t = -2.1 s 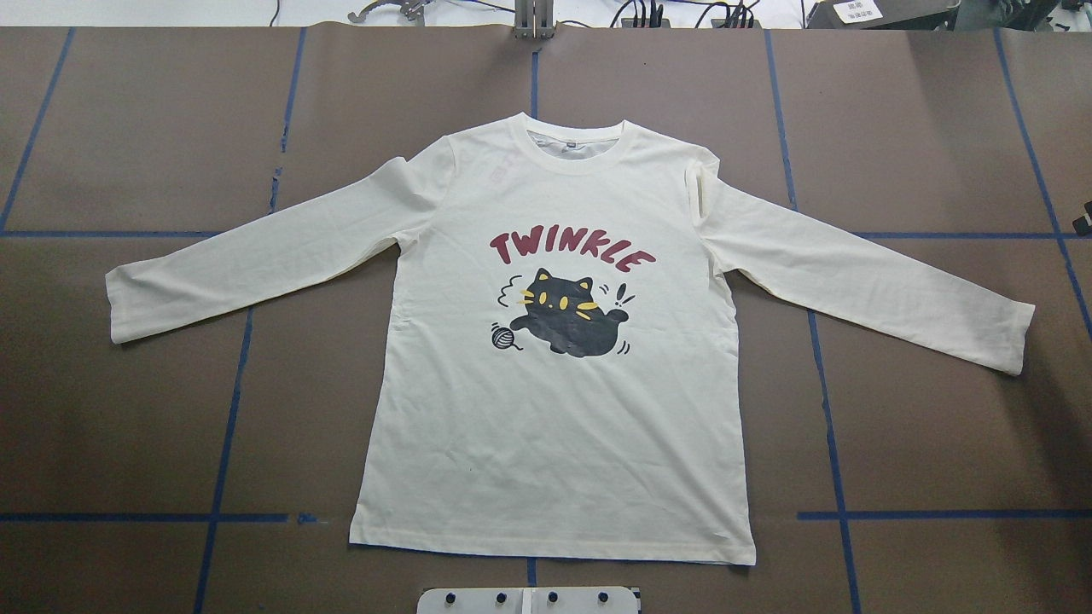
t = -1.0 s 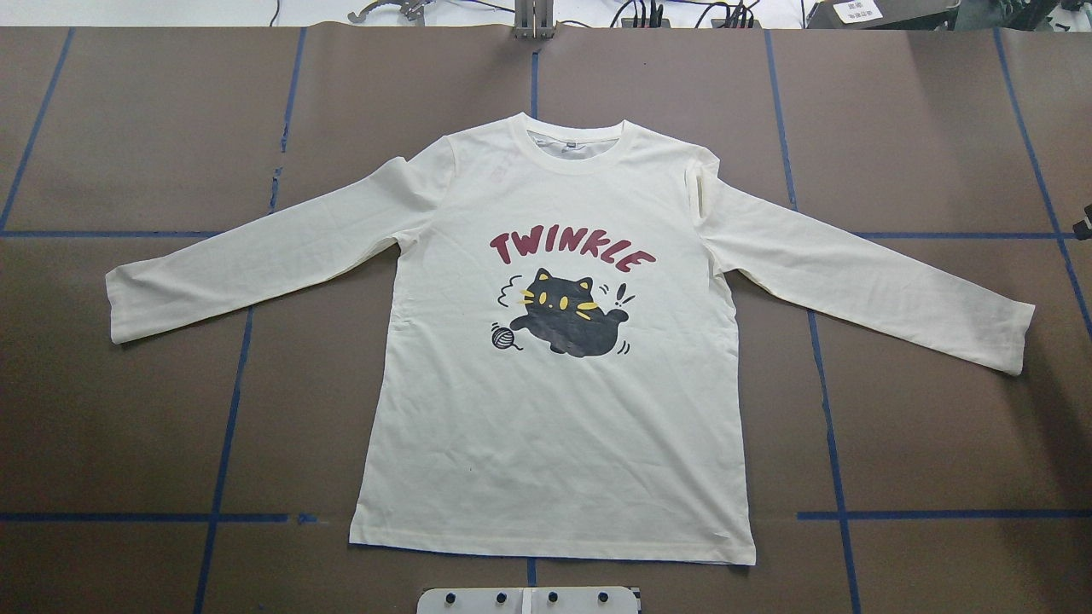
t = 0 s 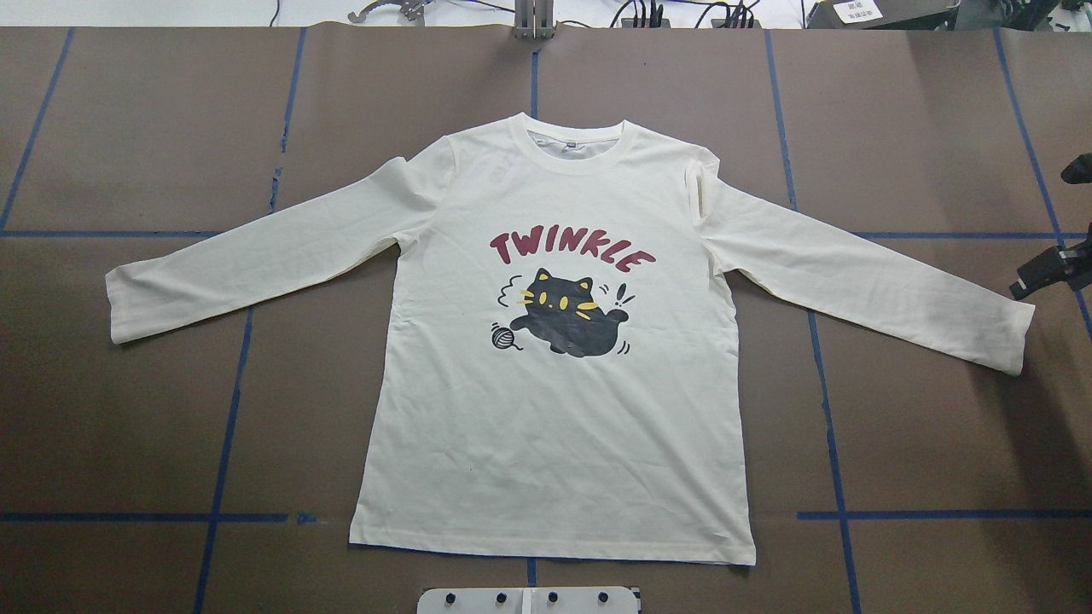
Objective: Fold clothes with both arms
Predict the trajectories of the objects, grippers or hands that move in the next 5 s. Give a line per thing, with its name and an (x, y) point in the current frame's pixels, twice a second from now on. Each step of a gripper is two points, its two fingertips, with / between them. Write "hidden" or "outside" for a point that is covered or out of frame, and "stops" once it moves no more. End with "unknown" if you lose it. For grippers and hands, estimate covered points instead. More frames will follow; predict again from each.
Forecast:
cream long-sleeve shirt: (561, 338) (561, 338) (561, 338) (561, 338) (561, 338) (561, 338) (552, 339) (539, 340) (526, 341) (518, 344) (517, 345)
robot's right gripper: (1016, 294)/(1070, 286) (1013, 297)/(1060, 291) (1005, 293)/(1046, 289) (1010, 305)/(1043, 303) (1014, 307)/(1023, 307) (998, 297)/(998, 297) (938, 263)/(939, 263) (810, 232)/(811, 233) (627, 222)/(628, 222) (480, 234)/(481, 234) (411, 234)/(411, 234)

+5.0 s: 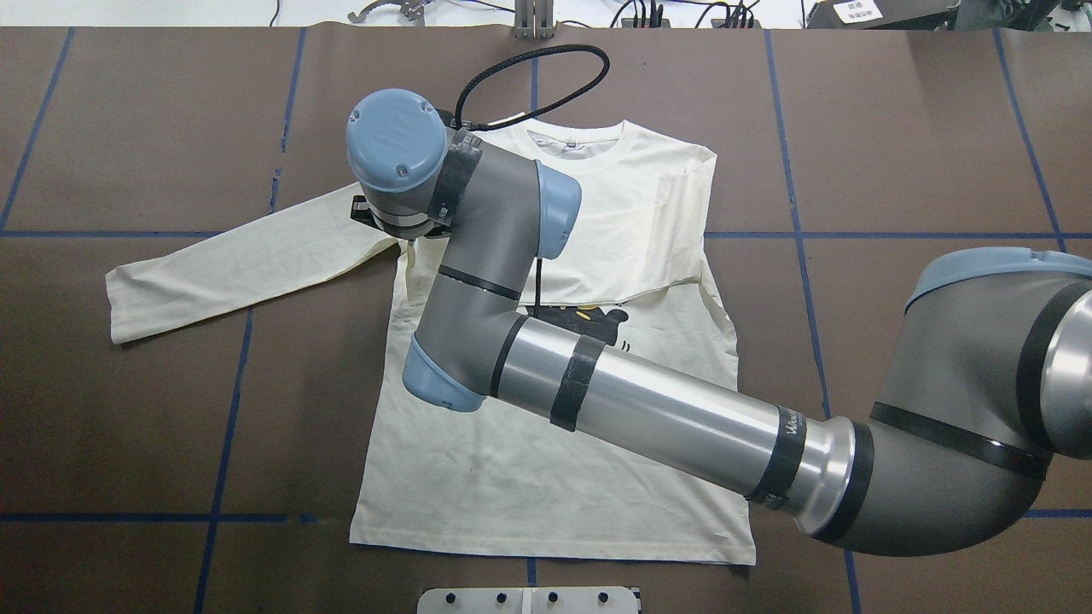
cream long-sleeve shirt: (517, 345) (517, 345) (517, 345) (517, 345) (517, 345) (517, 345) (517, 345) (518, 345) (536, 345) (553, 349) (558, 350)
robot's left gripper: outside outside outside (31, 268)/(80, 273) (72, 273)/(117, 278) (93, 280)/(132, 286) (114, 279)/(139, 284) (149, 260)/(150, 260) (297, 205)/(298, 205) (549, 173)/(550, 172) (668, 235)/(669, 235)
robot's right gripper: (410, 234)/(411, 234) (379, 228)/(382, 228) (349, 205)/(408, 215) (472, 198)/(539, 208) (584, 207)/(649, 213) (598, 213)/(663, 217) (601, 216)/(666, 220) (605, 220)/(670, 224) (701, 219)/(766, 217) (847, 228)/(917, 221) (903, 227)/(974, 220)

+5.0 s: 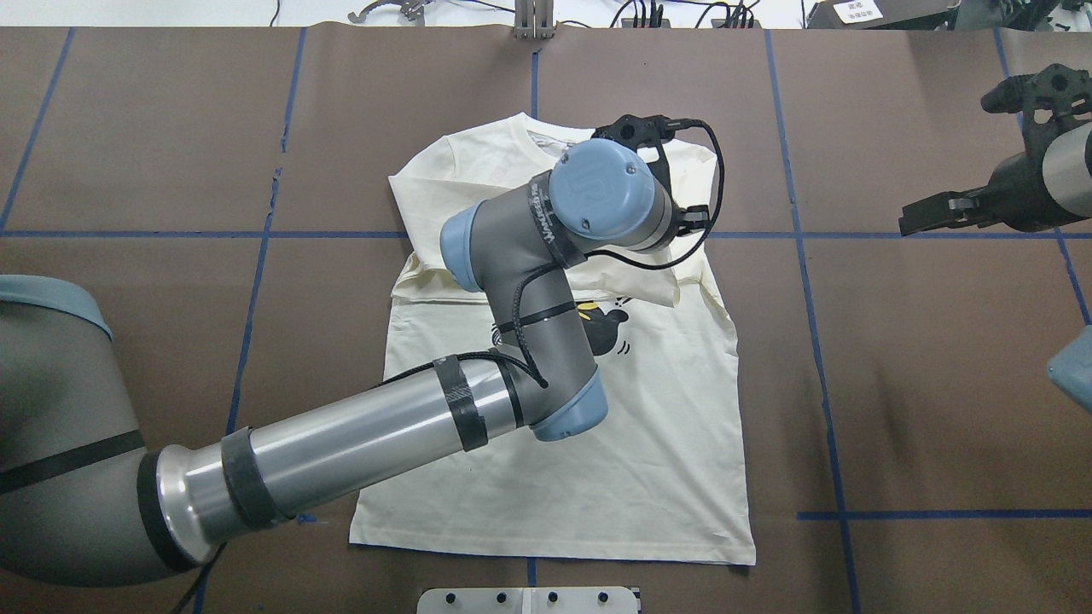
robot's left gripper: (669, 236)/(670, 236) (707, 276)/(709, 276) (692, 252)/(712, 250) (530, 207)/(580, 199) (430, 218)/(475, 211) (416, 219)/(462, 212) (415, 217)/(460, 210) (413, 215)/(458, 208) (411, 214)/(458, 206) (368, 276)/(415, 258) (342, 410)/(391, 388)
robot's right gripper: (903, 227)/(974, 219) (901, 225)/(972, 218) (895, 228)/(966, 221) (781, 293)/(849, 306) (694, 414)/(753, 439) (698, 493)/(748, 523) (711, 525)/(758, 553) (725, 541)/(765, 564) (745, 559)/(747, 560) stops

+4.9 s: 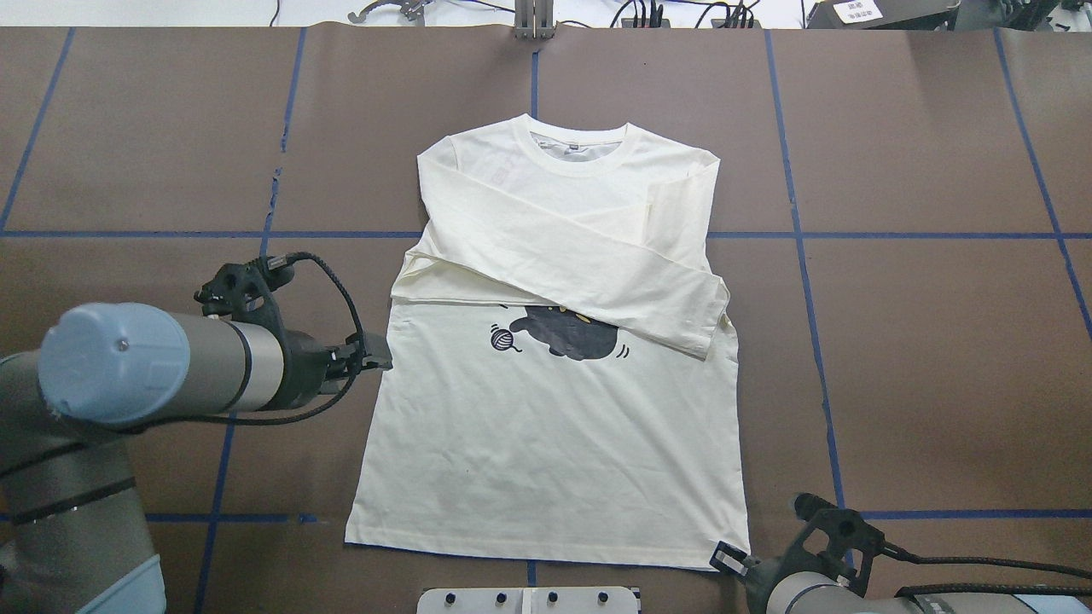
cream long-sleeve shirt: (560, 353) (560, 353) (560, 353) (560, 353) (560, 353) (560, 353) (560, 362) (561, 374) (559, 370) (559, 320) (557, 278)
robot's left gripper: (340, 381)/(389, 360) (346, 464)/(394, 441) (343, 493)/(390, 472) (336, 530)/(383, 509) (338, 545)/(381, 527) (355, 543)/(369, 537) (367, 542)/(368, 542) (365, 588)/(366, 587) (379, 565)/(380, 565) (393, 378)/(394, 377) (380, 258)/(381, 258)
robot's right gripper: (742, 561)/(744, 562) (743, 557)/(744, 558) (743, 557)/(744, 557) (743, 557)/(744, 557) (743, 557)/(744, 558) (743, 557)/(744, 557) (747, 556)/(748, 557) (778, 555)/(779, 556) (766, 527)/(768, 528) (731, 382)/(732, 382) (728, 243)/(729, 244)

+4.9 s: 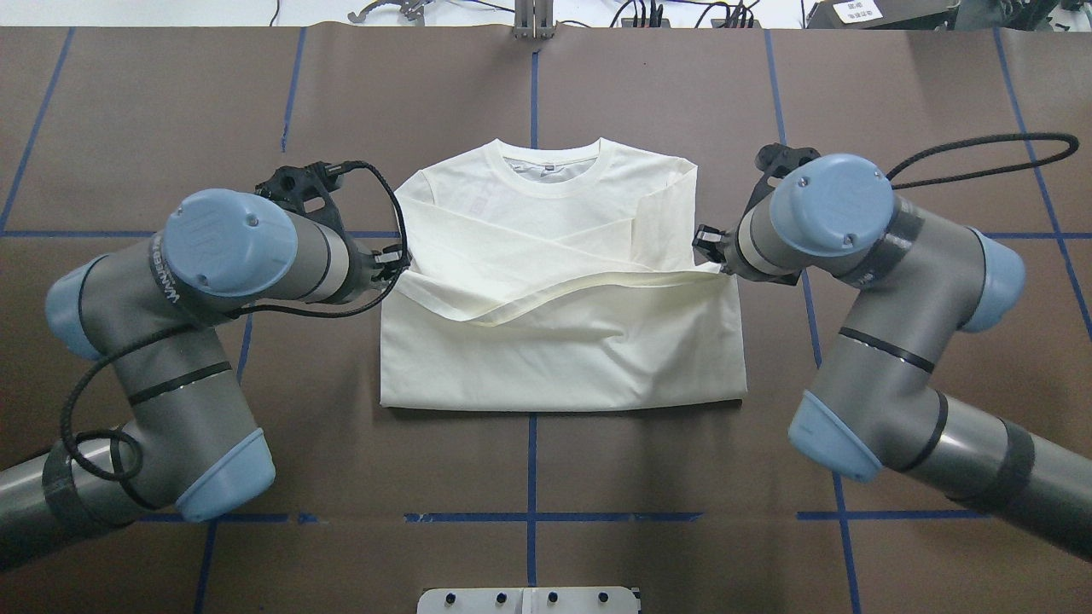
cream long-sleeve shirt: (558, 283) (553, 263) (552, 256) (551, 252) (551, 252) (551, 252) (551, 252) (551, 252) (551, 252) (557, 264) (598, 342)
robot's left gripper: (384, 282)/(385, 282) (375, 211)/(376, 211) (380, 186)/(381, 186) (384, 184)/(386, 184) (378, 182)/(396, 176) (383, 178)/(402, 171) (383, 176)/(402, 169) (380, 170)/(399, 163) (377, 165)/(396, 158) (375, 163)/(395, 155) (384, 159)/(403, 151)
robot's right gripper: (727, 270)/(728, 271) (719, 198)/(720, 199) (710, 181)/(711, 181) (707, 180)/(708, 181) (682, 164)/(700, 171) (699, 216)/(725, 228) (713, 283)/(746, 301) (709, 307)/(744, 326) (714, 326)/(739, 339) (728, 353)/(729, 354) (714, 507)/(715, 508)

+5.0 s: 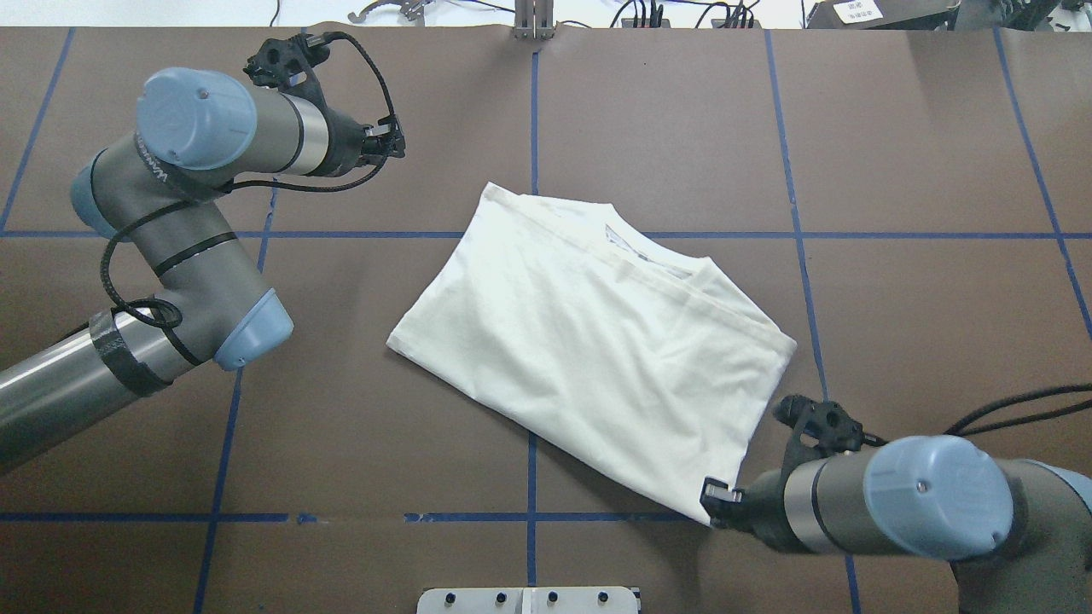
cream long-sleeve shirt: (599, 343) (622, 406) (625, 413) (625, 413) (625, 413) (625, 413) (625, 413) (594, 384) (558, 351) (523, 318) (517, 312)
robot's left gripper: (384, 159)/(403, 151) (400, 186)/(419, 177) (411, 269)/(440, 252) (396, 310)/(430, 291) (398, 359)/(431, 343) (404, 371)/(429, 359) (415, 368)/(416, 368) (388, 316)/(389, 316) (394, 195)/(395, 195) (415, 134)/(434, 127) (394, 158)/(415, 149)
robot's right gripper: (714, 511)/(715, 512) (698, 599)/(720, 609) (696, 475)/(759, 514) (716, 399)/(776, 441) (725, 354)/(784, 394) (726, 350)/(785, 389) (727, 350)/(786, 389) (726, 350)/(785, 390) (722, 348)/(781, 388) (679, 347)/(738, 386) (596, 401)/(655, 439)

